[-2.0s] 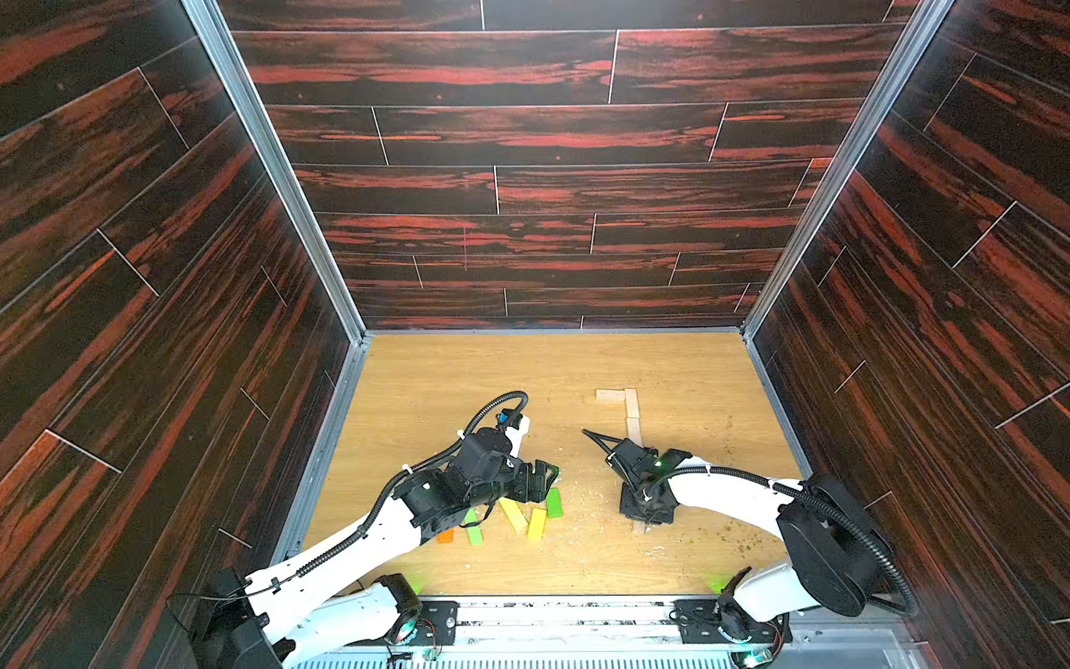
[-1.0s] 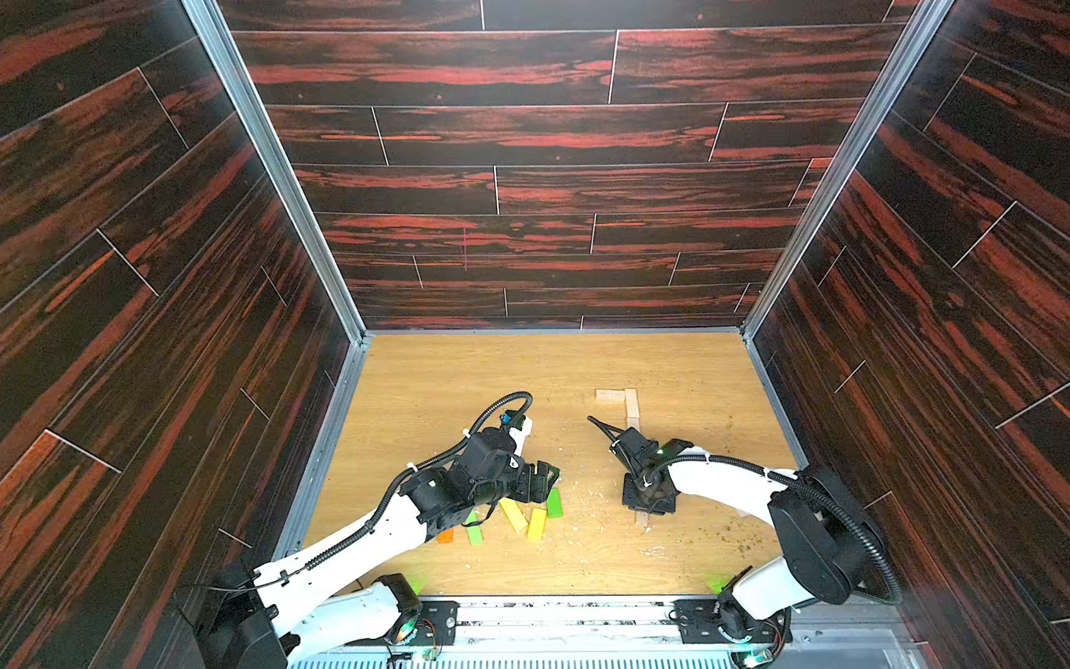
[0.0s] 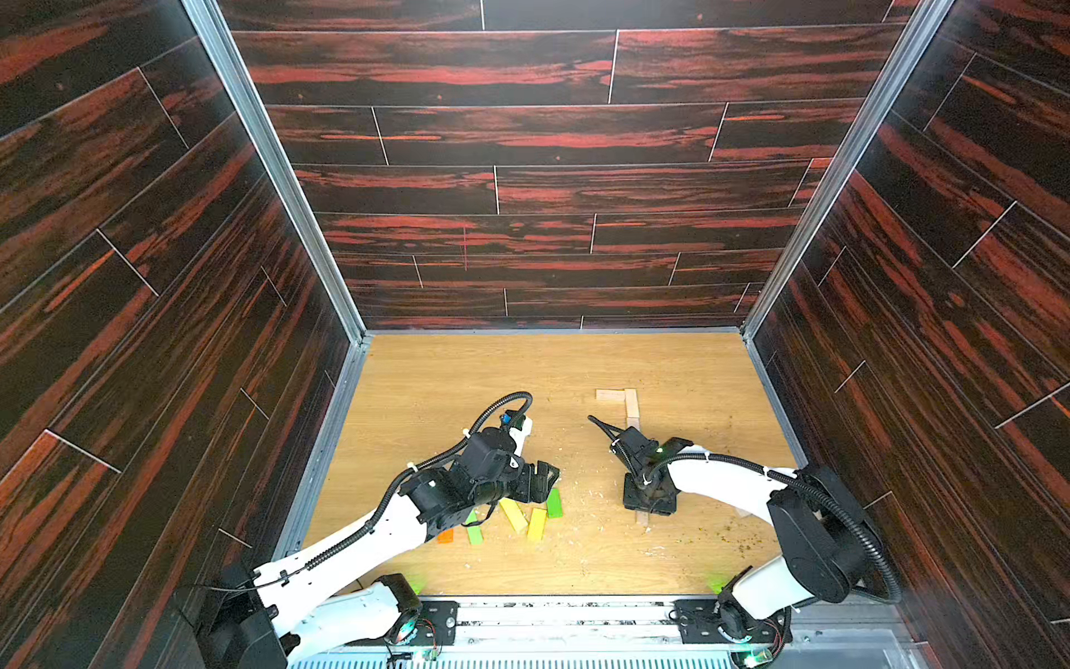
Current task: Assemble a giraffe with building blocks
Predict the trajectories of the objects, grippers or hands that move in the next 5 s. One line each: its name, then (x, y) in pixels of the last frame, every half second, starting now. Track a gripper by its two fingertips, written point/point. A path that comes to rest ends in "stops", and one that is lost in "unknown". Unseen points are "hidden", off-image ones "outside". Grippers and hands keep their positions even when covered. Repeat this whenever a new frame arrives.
robot's left gripper: (524, 465)/(558, 473) (526, 463)/(560, 472) (527, 458)/(562, 467) (497, 452)/(537, 454) (488, 463)/(528, 459) (494, 467)/(533, 460) (488, 484)/(525, 475) (481, 492)/(518, 483) (473, 501)/(508, 489) (537, 494)/(569, 492) (552, 499)/(569, 498)
robot's right gripper: (634, 499)/(654, 503) (630, 491)/(656, 496) (637, 464)/(665, 470) (665, 420)/(692, 430) (656, 439)/(680, 448) (654, 447)/(676, 456) (647, 449)/(668, 457) (626, 459)/(647, 464) (582, 487)/(604, 484) (622, 468)/(645, 470) (625, 471)/(649, 472)

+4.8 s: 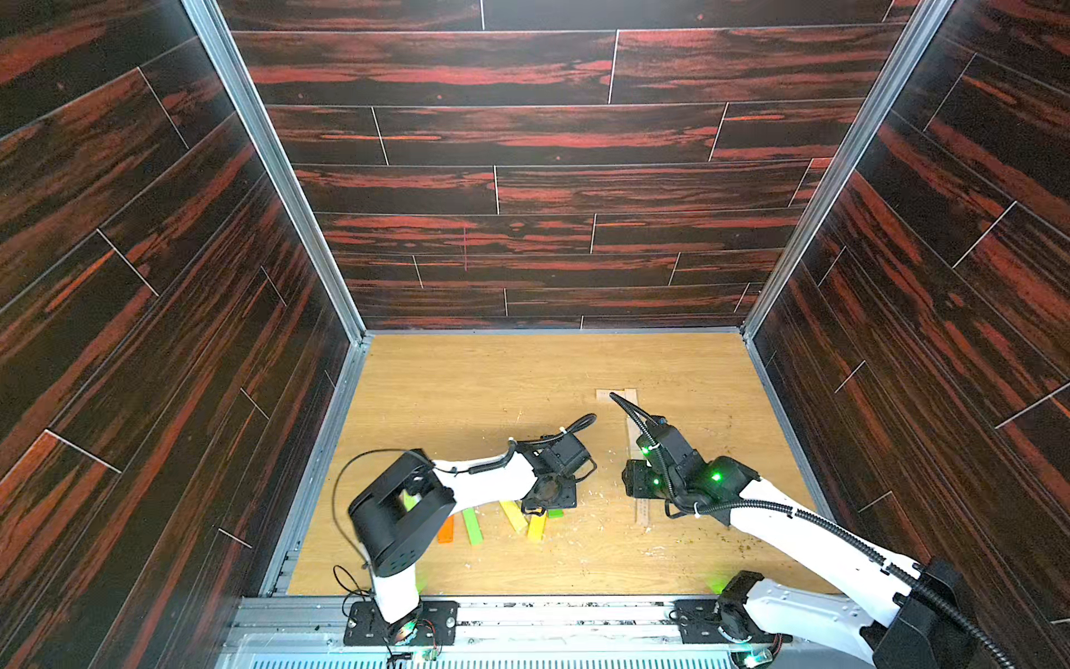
dark green block: (553, 502) (540, 458) (527, 415) (498, 408) (497, 405) (497, 403) hidden hidden (497, 403) (497, 403) hidden
yellow block: hidden hidden (532, 485) (532, 485) (532, 485) (532, 485) (532, 485) (531, 485) (530, 486) (530, 479) (519, 451)
robot's left gripper: (544, 499)/(569, 498) (552, 495)/(565, 496) (520, 410)/(532, 408) (486, 411)/(493, 402) (490, 407)/(493, 397) (489, 413)/(496, 386) (461, 387)/(480, 358) (505, 465)/(539, 460) (518, 485)/(548, 490) (523, 491)/(534, 494) (512, 453)/(523, 455)
robot's right gripper: (625, 471)/(648, 472) (629, 470)/(653, 472) (640, 464)/(664, 467) (640, 466)/(663, 470) (637, 463)/(659, 467) (636, 464)/(658, 468) (602, 471)/(624, 472) (591, 476)/(613, 477) (606, 479)/(629, 480) stops

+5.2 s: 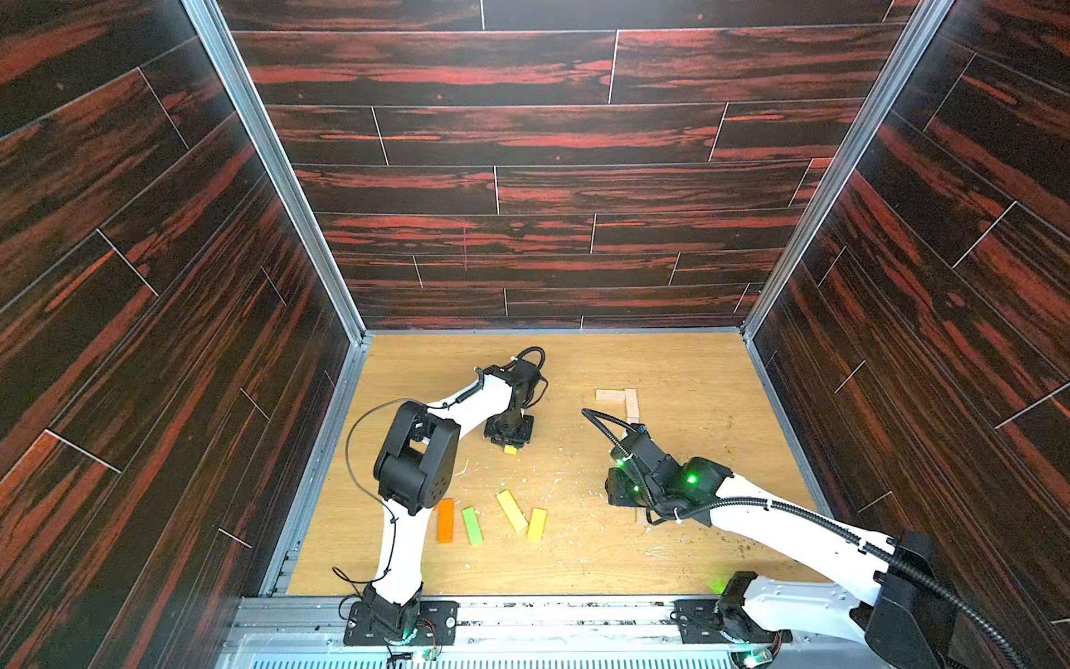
robot's left gripper: (508, 445)/(519, 447) (501, 438)/(517, 441) (503, 434)/(510, 436) (497, 431)/(518, 436) (499, 433)/(513, 436) (503, 429)/(514, 431) (500, 427)/(511, 430) (502, 423)/(513, 426) (501, 424)/(512, 426) (498, 424)/(514, 428) (487, 406)/(511, 412)

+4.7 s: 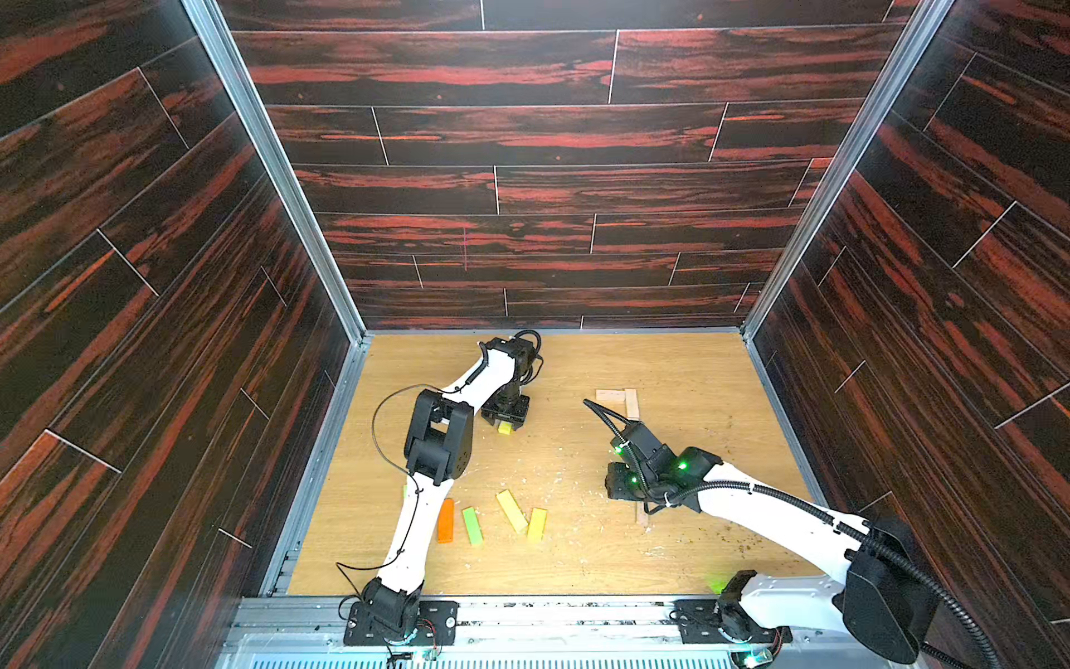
orange block: hidden hidden (435, 490) (436, 490) (453, 477) (483, 453) (498, 458) stops
robot's left gripper: (494, 423)/(515, 429) (466, 398)/(494, 402) (424, 475)/(458, 473) (424, 487)/(453, 483) (438, 486)/(452, 484) (486, 447)/(499, 447) (492, 453)/(510, 455) (495, 458)/(507, 460) (495, 452)/(508, 455) stops

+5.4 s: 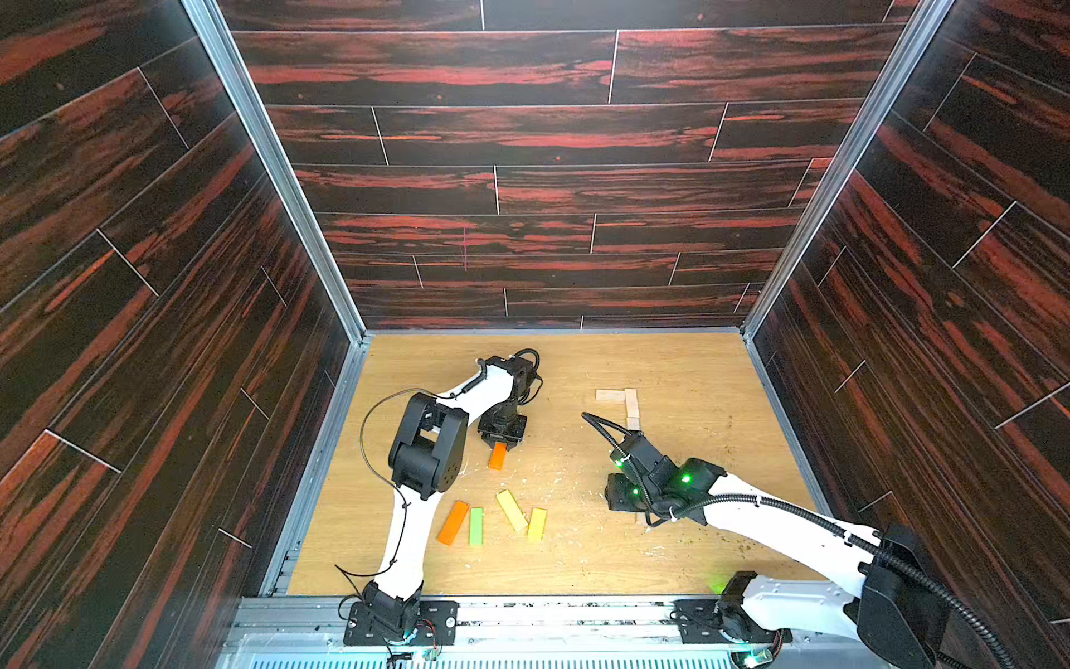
robot's left gripper: (494, 446)/(508, 449) (495, 445)/(507, 447) (495, 444)/(507, 446) (493, 441)/(509, 445) (487, 422)/(513, 427) (431, 454)/(463, 452) (438, 527)/(474, 518) (448, 530)/(470, 524) (442, 522)/(473, 516) (448, 508)/(476, 504) (443, 518)/(469, 513)
robot's right gripper: (607, 489)/(629, 490) (606, 488)/(628, 489) (606, 488)/(628, 489) (606, 488)/(628, 489) (606, 488)/(628, 489) (562, 502)/(584, 495) (554, 508)/(576, 500) (563, 510)/(584, 502) stops

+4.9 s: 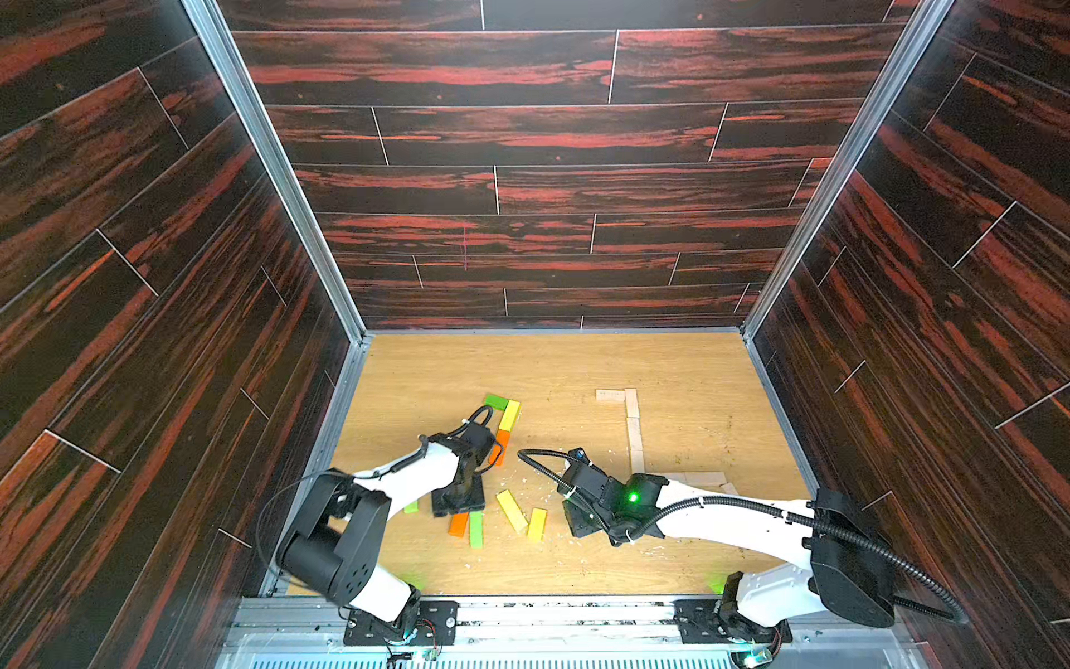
orange block: (460, 515) (471, 506) (481, 497) (497, 493) (495, 493) (490, 490) (490, 485) stops
robot's left gripper: (446, 512)/(472, 508) (455, 518)/(468, 515) (478, 496)/(491, 495) (498, 490)/(510, 491) (487, 495)/(502, 498) (484, 491)/(497, 493) (480, 488)/(500, 493) (482, 488)/(495, 492) (481, 483)/(494, 486) (480, 481)/(498, 486) (476, 473)/(504, 480)

